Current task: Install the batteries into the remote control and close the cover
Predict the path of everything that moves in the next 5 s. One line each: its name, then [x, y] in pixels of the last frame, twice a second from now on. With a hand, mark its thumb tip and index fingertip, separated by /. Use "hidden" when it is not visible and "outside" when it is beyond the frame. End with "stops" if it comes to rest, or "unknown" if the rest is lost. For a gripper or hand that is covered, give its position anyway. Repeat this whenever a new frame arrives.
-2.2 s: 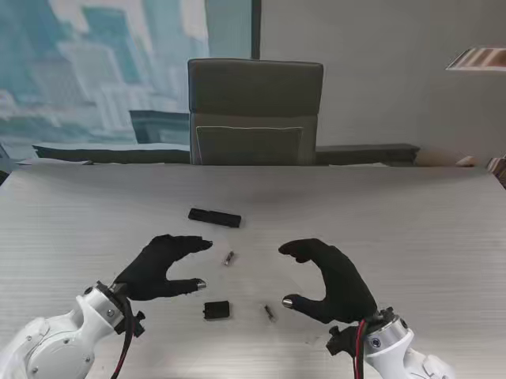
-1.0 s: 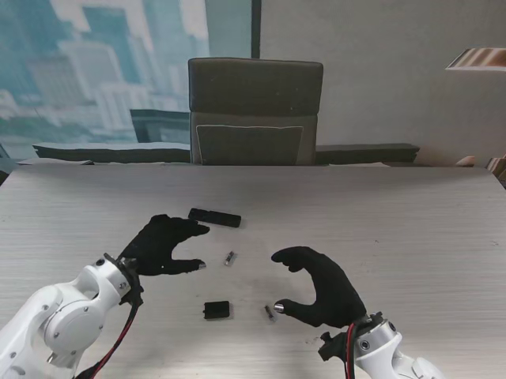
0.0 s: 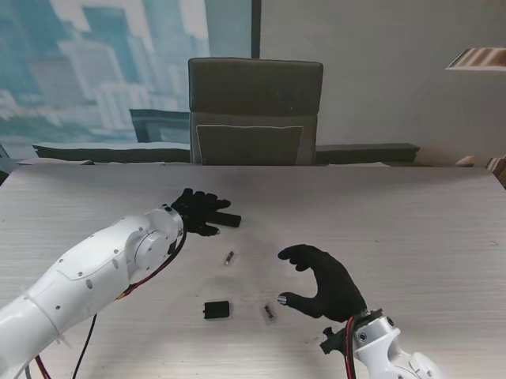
black remote control: [215, 218] [215, 218] [214, 220] [210, 227] [199, 236] [196, 239] [195, 239] [195, 239] [195, 239] [193, 241] [188, 242]
left robot hand: [219, 232]/[229, 204] [221, 231]/[232, 207] [218, 231]/[229, 210] [208, 235]/[217, 213] [195, 242]/[202, 222] [188, 243]/[194, 225] [192, 238]/[197, 222] [185, 236]/[206, 219] [181, 236]/[206, 224] [176, 240]/[195, 223] [176, 246]/[195, 226]

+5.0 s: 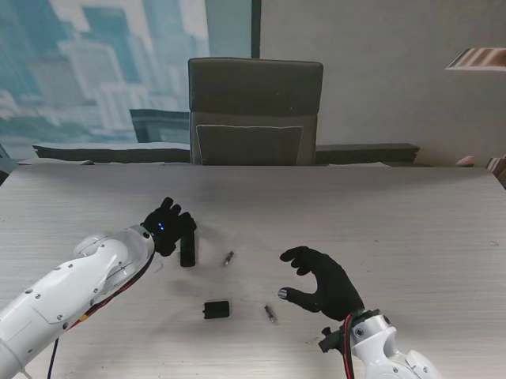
black remote control: [188, 242] [189, 242] [191, 242] [190, 242] [186, 251] [182, 269] [185, 271] [187, 267] [188, 267] [191, 268] [192, 268]
left robot hand: [176, 246]/[195, 226] [176, 246]/[190, 224] [175, 248]/[191, 228] [178, 244]/[198, 224] [176, 251]/[192, 232] [172, 266]/[188, 248] [174, 271]/[189, 252] [176, 272]/[187, 253] [178, 273]/[187, 254] stops
right robot hand: [279, 294]/[281, 258] [279, 294]/[280, 259] [278, 294]/[280, 260] [279, 293]/[281, 259] [278, 293]/[280, 261] [270, 292]/[273, 261] [255, 282]/[264, 259] [235, 264]/[253, 253] [224, 255]/[239, 252] [222, 252]/[231, 255] [227, 254]/[232, 254]

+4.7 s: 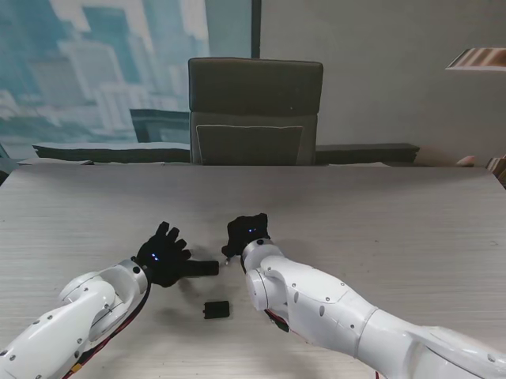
small black and silver battery: [229, 258] [234, 258] [239, 258] hidden hidden hidden [245, 264] [245, 264] [245, 264] [247, 261] [251, 257]
left robot hand: [181, 274]/[190, 255] [182, 274]/[191, 255] [183, 274]/[192, 255] [183, 274]/[192, 255] [184, 274]/[192, 255] [184, 274]/[193, 255] [185, 274]/[194, 255] [186, 274]/[195, 255] [186, 274]/[195, 255] [187, 273]/[197, 254] [190, 272]/[200, 254]
right robot hand: [223, 251]/[230, 255] [231, 257]/[233, 253] [237, 260]/[237, 249] [240, 266]/[234, 248] [240, 270]/[232, 250] [237, 261]/[232, 246] [242, 261]/[231, 247] [256, 274]/[233, 258] [256, 274]/[238, 262] [254, 269]/[244, 257] [257, 266]/[248, 253]

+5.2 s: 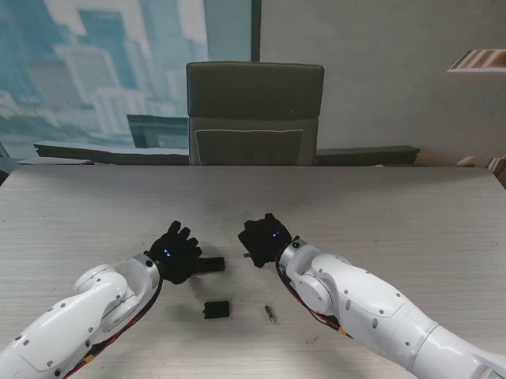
black remote control: [197, 266] [198, 266] [198, 266] [198, 266] [198, 267] [199, 267] [200, 267] [202, 267] [204, 267] [206, 265] [208, 263]
small black and silver battery: [252, 255] [236, 254] [231, 255] [223, 258] [219, 261] hidden hidden hidden [219, 265] [222, 261] [224, 258]
left robot hand: [191, 272]/[201, 253] [191, 272]/[201, 251] [184, 273]/[195, 249] [183, 274]/[190, 253] [181, 273]/[191, 253] [183, 273]/[193, 253] [185, 273]/[195, 253] [186, 272]/[197, 253] [189, 272]/[199, 253] [191, 272]/[200, 252] [193, 271]/[202, 252]
right robot hand: [258, 265]/[249, 251] [240, 263]/[233, 249] [234, 264]/[228, 251] [227, 266]/[221, 254] [221, 267]/[214, 256] [221, 267]/[215, 256] [219, 267]/[213, 257] [212, 261]/[209, 250] [205, 255]/[207, 241] [213, 255]/[215, 242] [220, 254]/[223, 243]

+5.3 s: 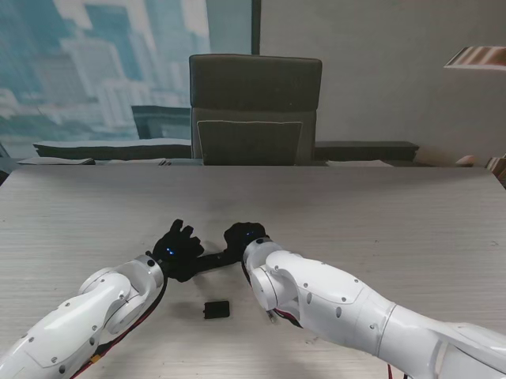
small black and silver battery: [270, 313] [270, 313] [270, 313] [270, 313] [270, 313] [270, 313] [270, 313] [270, 313] [270, 313] [268, 315] [259, 312]
right robot hand: [225, 254]/[228, 243] [227, 253]/[229, 242] [226, 254]/[227, 243] [223, 255]/[224, 245] [219, 256]/[219, 246] [214, 253]/[221, 240] [230, 258]/[236, 243] [257, 291]/[252, 276] [284, 310]/[258, 296] [283, 326]/[260, 315] [271, 323]/[256, 312]

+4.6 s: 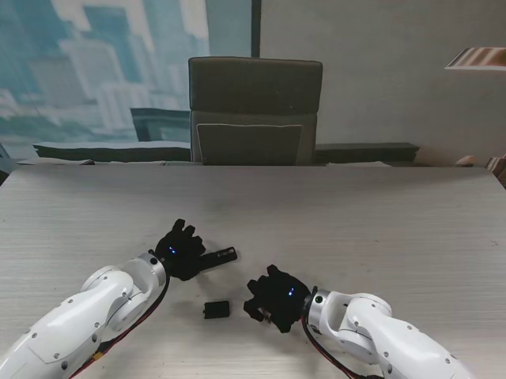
small black and silver battery: [268, 315] [256, 307] [247, 287] hidden [222, 254] [223, 255] [224, 257] [224, 261] stops
right robot hand: [282, 329]/[260, 319] [268, 318]/[253, 306] [253, 295]/[240, 281] [231, 273]/[218, 260] [228, 261]/[217, 248] [229, 261]/[217, 249] [228, 262]/[217, 250] [229, 268]/[217, 255] [232, 272]/[221, 256] [225, 263]/[226, 245] [221, 257]/[229, 239]

